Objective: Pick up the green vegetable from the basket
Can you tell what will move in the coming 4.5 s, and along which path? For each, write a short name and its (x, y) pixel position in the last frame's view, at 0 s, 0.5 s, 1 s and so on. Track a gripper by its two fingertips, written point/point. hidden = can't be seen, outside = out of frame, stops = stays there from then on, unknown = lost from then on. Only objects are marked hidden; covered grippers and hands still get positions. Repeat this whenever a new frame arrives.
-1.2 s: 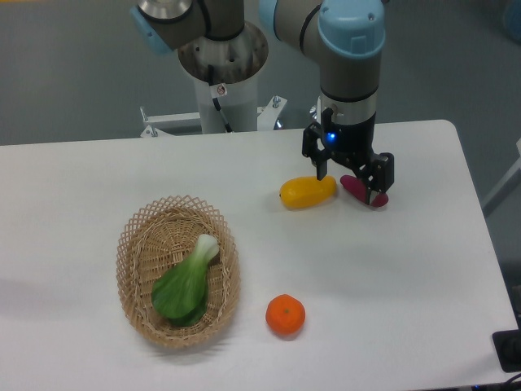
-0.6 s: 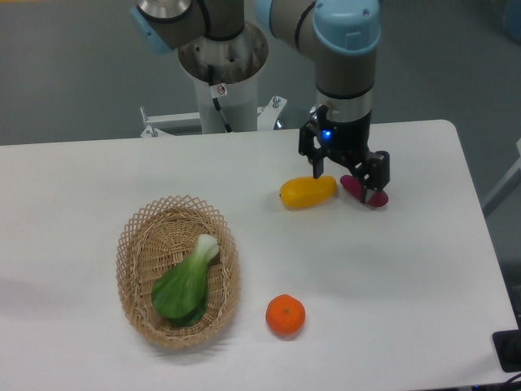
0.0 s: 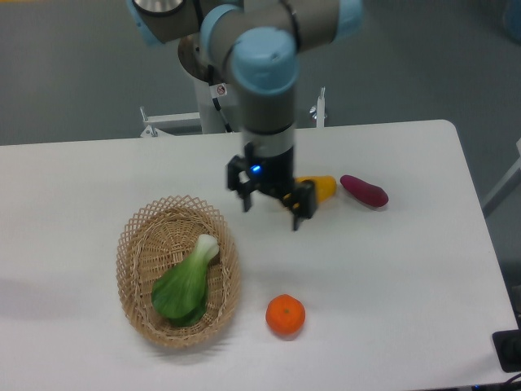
green bok choy: (185, 283) (185, 283) (185, 283) (185, 283) (184, 284) (190, 285) (230, 282) (299, 275) (341, 256) (357, 249)
gripper: (295, 227)/(249, 210) (228, 255)/(189, 234) (213, 260)/(176, 238) (215, 263)/(179, 241) (208, 263)/(190, 253) (206, 263)/(194, 256) (247, 261)/(233, 254) (321, 249)/(305, 242) (365, 228)/(349, 220) (378, 224)/(362, 217)

